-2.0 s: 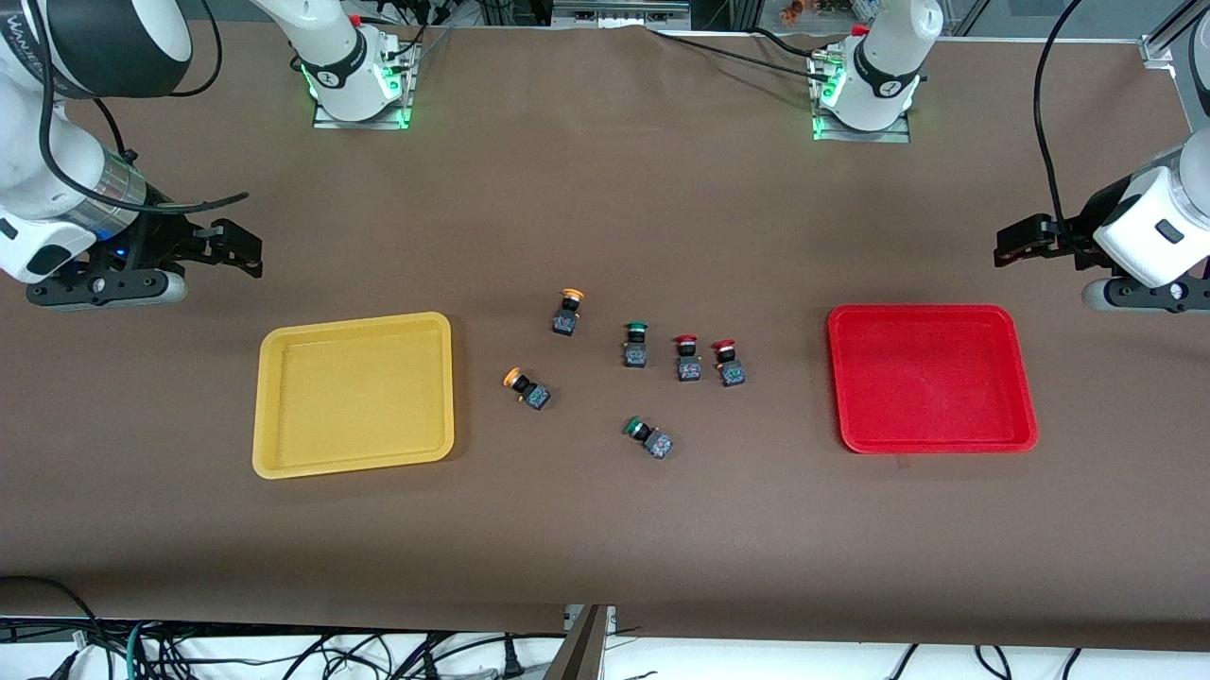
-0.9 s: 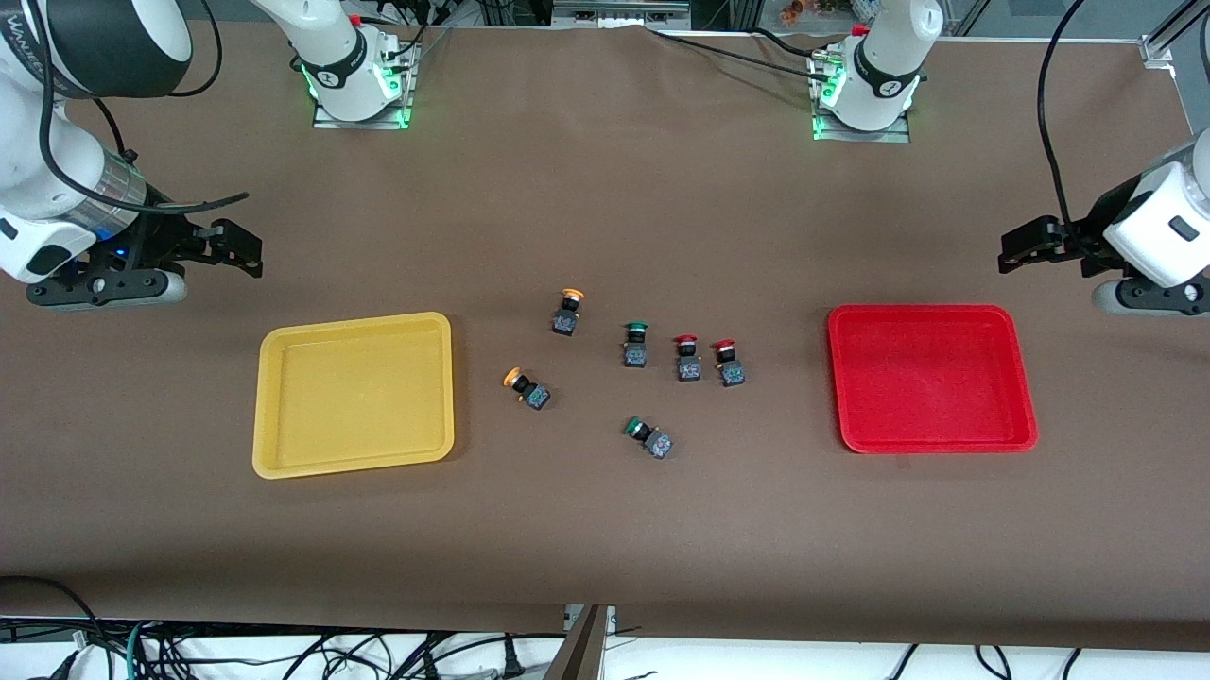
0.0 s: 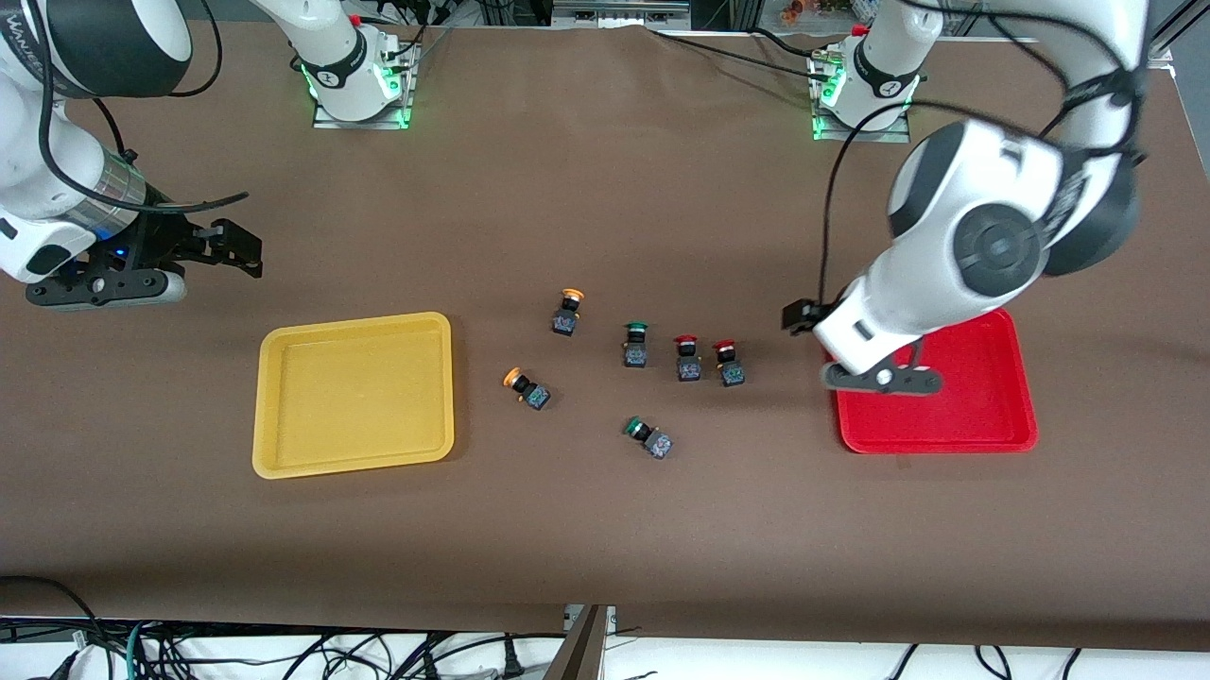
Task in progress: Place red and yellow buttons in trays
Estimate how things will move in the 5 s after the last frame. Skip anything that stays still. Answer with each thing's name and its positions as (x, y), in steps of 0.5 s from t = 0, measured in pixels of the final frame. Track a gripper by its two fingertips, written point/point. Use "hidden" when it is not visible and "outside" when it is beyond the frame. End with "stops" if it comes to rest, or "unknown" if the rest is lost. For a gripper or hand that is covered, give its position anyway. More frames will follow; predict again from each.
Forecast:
red push button: (728, 363) (728, 363) (728, 363) (728, 363) (728, 363) (728, 363) (762, 364) (840, 361) (960, 354) (970, 355) hidden
robot's left gripper: (793, 330)/(857, 335) (745, 377)/(800, 377) (729, 389)/(778, 387) (709, 381)/(756, 374) (712, 383)/(757, 372) (720, 382)/(749, 374) (727, 383)/(746, 376) (817, 380)/(840, 377) (953, 373)/(975, 374) (962, 369)/(982, 370) (968, 373)/(988, 375)

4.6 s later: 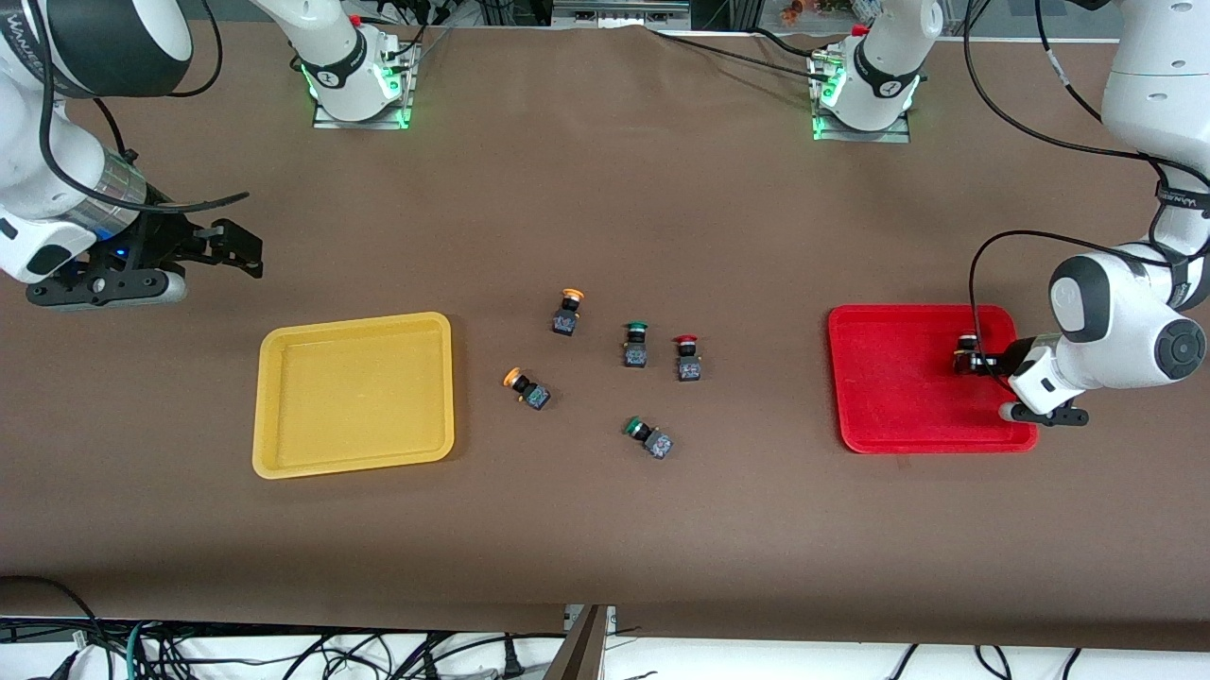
robot's left gripper: (959, 369)/(978, 371) (968, 373)/(989, 375) (915, 388)/(961, 397) (799, 383)/(848, 389) (714, 363)/(764, 364) (680, 356)/(730, 356) (673, 360)/(723, 358) (674, 363)/(722, 360) (676, 369)/(707, 366) (707, 383)/(728, 379) (830, 385)/(854, 385)
robot's right gripper: (186, 278)/(257, 273) (187, 278)/(257, 272) (188, 278)/(258, 272) (188, 278)/(259, 272) (188, 278)/(259, 272) (188, 278)/(259, 272) (188, 278)/(259, 272) (225, 287)/(294, 277) (336, 345)/(394, 326) (492, 381)/(537, 356) (511, 392)/(554, 364)

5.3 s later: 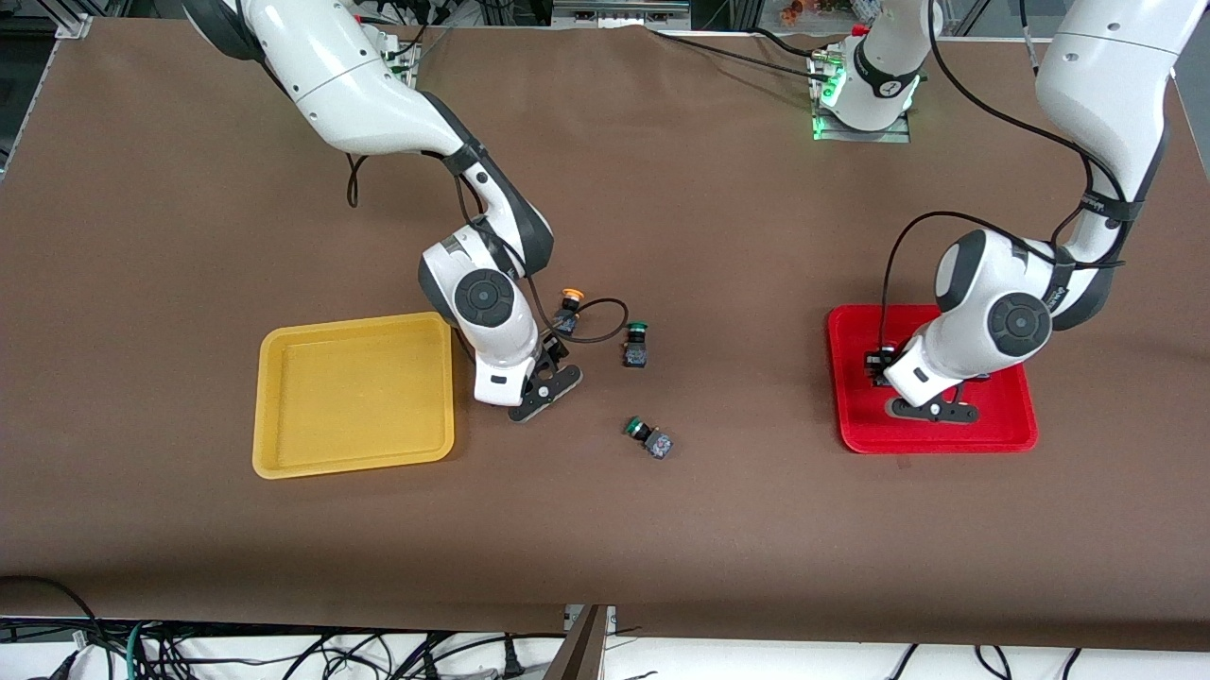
robot's left gripper: (871, 373)/(893, 376) (869, 359)/(890, 363) (863, 362)/(913, 369) (878, 380)/(937, 389) (908, 381)/(973, 390) (987, 287)/(1062, 288) (1004, 252)/(1080, 251) (987, 244)/(1060, 243) (983, 247)/(1056, 246) (983, 253)/(1057, 253) (989, 269)/(1064, 268)
robot's right gripper: (509, 397)/(551, 368) (513, 396)/(549, 371) (515, 395)/(544, 375) (515, 395)/(533, 383) (438, 420)/(456, 406) (350, 417)/(368, 402) (341, 404)/(364, 384) (386, 385)/(414, 369) (481, 336)/(512, 331) (541, 299)/(571, 302) (565, 291)/(594, 295)

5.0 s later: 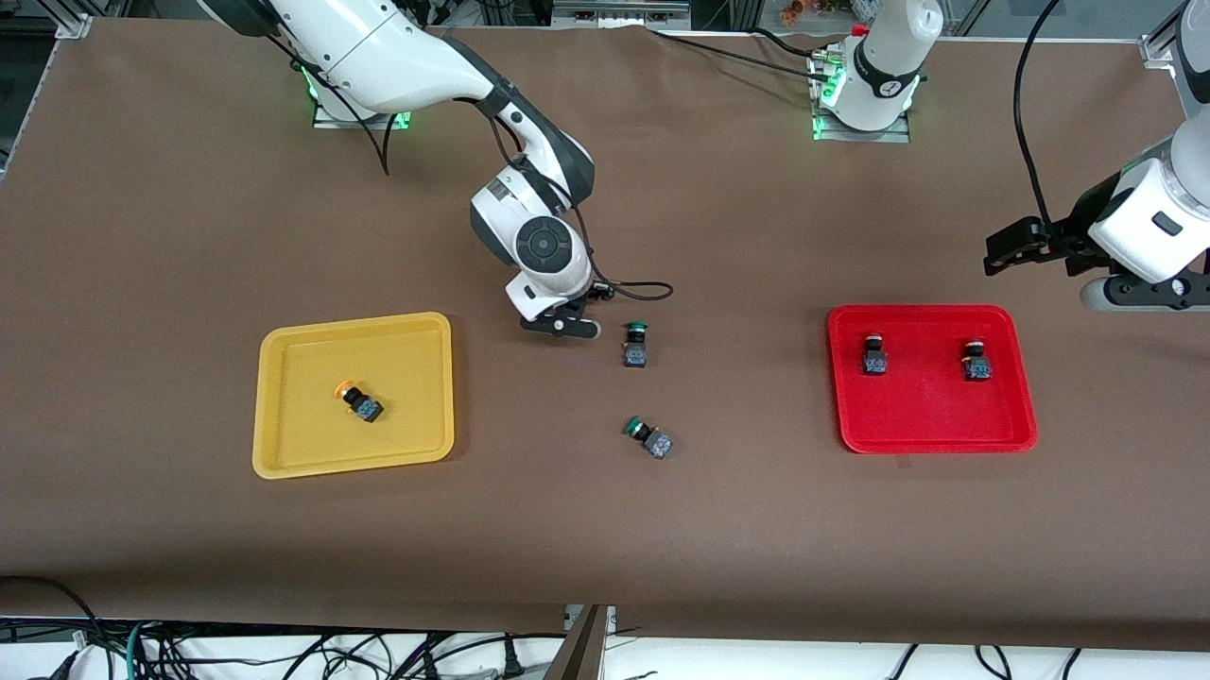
robot's right gripper: (565, 291)/(593, 295) (563, 294)/(587, 298) (562, 298)/(581, 301) (538, 311)/(558, 314) (467, 335)/(489, 334) (413, 356)/(434, 352) (401, 373)/(422, 369) (404, 380)/(425, 376) (401, 394)/(423, 389) (397, 407)/(420, 403) (395, 415)/(420, 409)

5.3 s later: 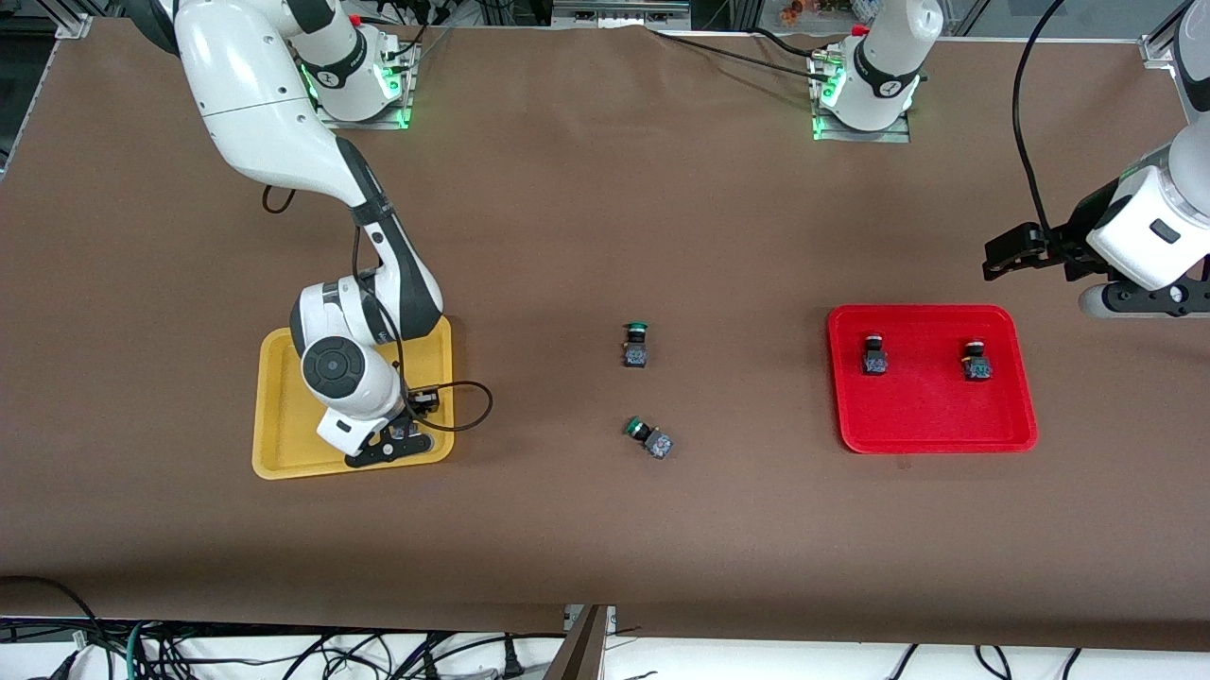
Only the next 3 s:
robot's right gripper: (392, 418)/(422, 412) (373, 403)/(415, 395) (320, 344)/(384, 331) (217, 280)/(289, 261) (209, 275)/(279, 267) (211, 273)/(281, 267) (196, 273)/(265, 266)

